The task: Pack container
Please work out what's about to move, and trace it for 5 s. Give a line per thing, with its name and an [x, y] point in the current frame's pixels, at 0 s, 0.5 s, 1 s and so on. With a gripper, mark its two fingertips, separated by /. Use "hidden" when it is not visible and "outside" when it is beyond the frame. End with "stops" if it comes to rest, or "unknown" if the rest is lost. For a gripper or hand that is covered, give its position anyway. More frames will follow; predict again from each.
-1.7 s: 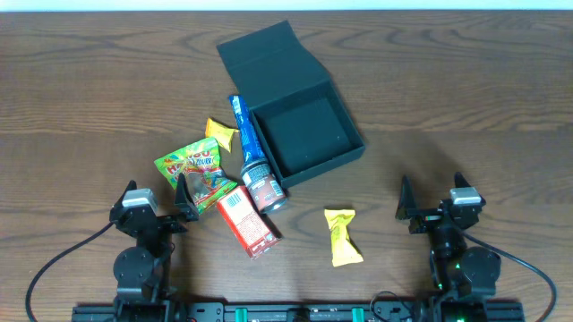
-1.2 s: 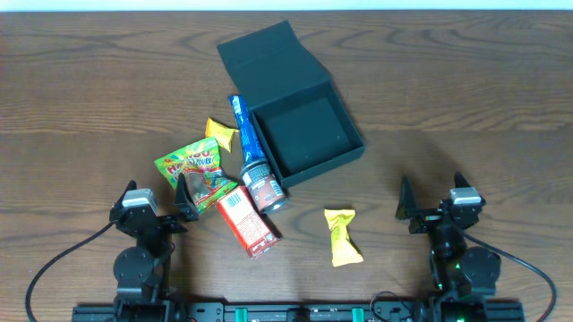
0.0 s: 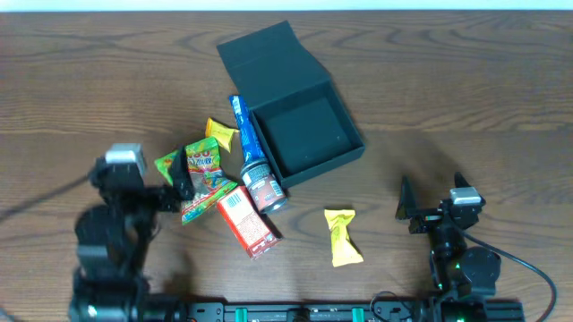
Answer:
robot's left gripper: [131, 148]/[183, 145] [156, 152]/[201, 139] [203, 203]/[248, 187] [226, 241]/[268, 215] [225, 249]/[261, 219] [232, 242]/[265, 212] [229, 234]/[261, 208] [227, 237]/[260, 212] [228, 238]/[260, 213] [232, 234]/[254, 218] [233, 233]/[253, 220]

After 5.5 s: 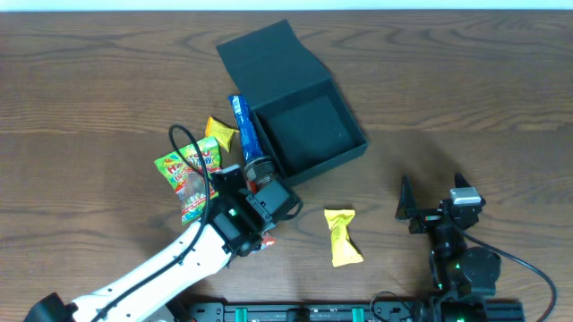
red carton: [253, 215] [267, 181] [287, 139] [293, 128] [287, 139] [287, 143] [285, 145] [281, 146] stops
robot's left gripper: [231, 217]/[254, 208] [234, 191]/[255, 185] [278, 124]/[298, 119] [279, 131]/[297, 125] [269, 126]/[292, 118] [302, 106]/[309, 104] [302, 138]/[302, 138] [292, 140]/[293, 140] [254, 169]/[265, 166] [226, 197]/[268, 185] [233, 195]/[273, 182]

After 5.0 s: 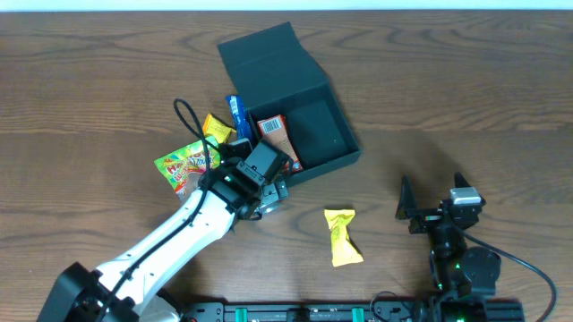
dark green lidded box: [289, 106] [290, 101] [290, 100] [290, 100] [290, 100] [290, 100] [289, 101] [288, 101] [287, 102] [280, 105] [273, 108]
red carton: [279, 146] [284, 141] [285, 140] [285, 140] [285, 140] [285, 140] [283, 140] [280, 141] [278, 142] [265, 144] [251, 146]
small Pringles can: [263, 189] [267, 187] [259, 194] [256, 199] [256, 201] [260, 188] [274, 172] [290, 156] [307, 140] [294, 145] [282, 150]
blue cookie pack: [243, 131] [243, 129] [243, 129] [243, 129] [244, 129] [243, 129] [242, 129] [242, 130] [242, 131] [231, 131] [221, 131]
small yellow-orange snack packet: [217, 131] [217, 131] [217, 131] [216, 131] [215, 131] [215, 131] [215, 131] [215, 131] [215, 131] [204, 129] [194, 127]
robot's left gripper: [233, 195]/[273, 182] [239, 188]/[280, 174] [231, 206]/[267, 192] [231, 191]/[270, 192] [240, 195]/[266, 198] [241, 189]/[265, 190] [282, 124]/[307, 124] [302, 131]/[323, 124] [291, 140]/[316, 129] [266, 151]/[295, 143] [256, 140]/[287, 139]

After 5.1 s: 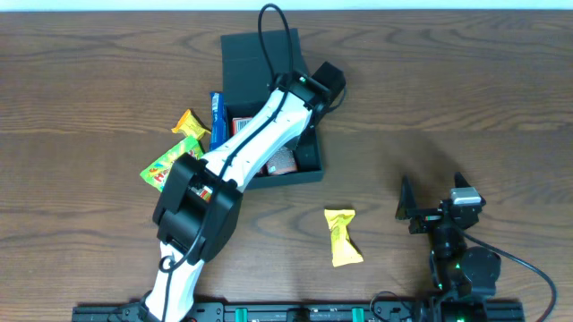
small Pringles can: [278, 151] [278, 151] [278, 151] [278, 151] [286, 150] [298, 148] [308, 146] stops
robot's left gripper: [256, 134]/[287, 135] [232, 117]/[270, 124] [172, 106]/[219, 112] [189, 131]/[227, 136] [188, 132]/[228, 138] [182, 124]/[222, 129] [200, 125]/[230, 129] [206, 125]/[230, 126] [209, 126]/[228, 127] [211, 127]/[224, 127] [211, 132]/[220, 132]

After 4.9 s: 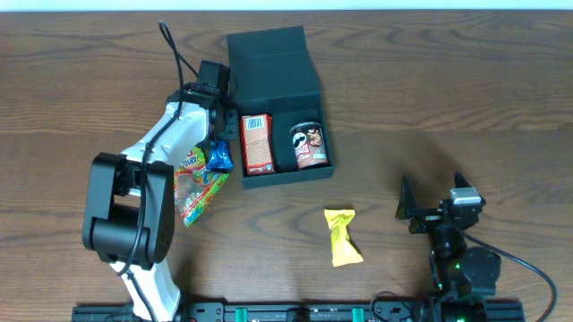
blue cookie pack: [220, 132] [219, 137] [219, 139] [220, 139] [221, 138] [221, 138] [220, 136] [231, 131] [280, 131] [317, 135] [324, 136]
robot's left gripper: [212, 130]/[222, 130] [208, 127]/[216, 127] [201, 125]/[225, 125] [208, 130]/[230, 131] [212, 140]/[224, 140] [214, 139]/[222, 139] [214, 139]/[221, 139] [220, 138]/[228, 138] [279, 124]/[286, 124] [316, 136]/[322, 136] [325, 134]/[332, 134]

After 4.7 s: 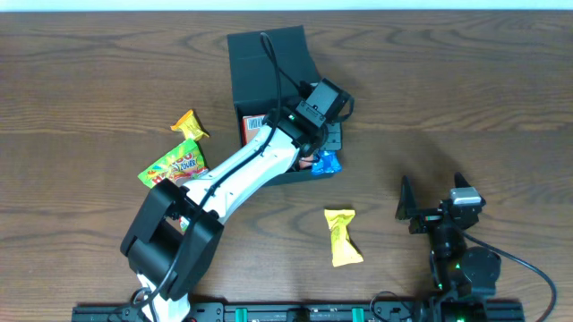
small Pringles can: [307, 147] [306, 147] [306, 147] [305, 147] [297, 149] [289, 151] [292, 153] [296, 157] stops
robot's left gripper: [321, 134]/[328, 133] [324, 134]/[331, 134] [315, 134]/[321, 133] [318, 134]/[324, 133] [309, 135]/[314, 134] [311, 136]/[317, 136] [309, 143]/[315, 142] [319, 153]/[325, 153] [312, 149]/[322, 148] [315, 139]/[325, 138] [318, 149]/[323, 149]

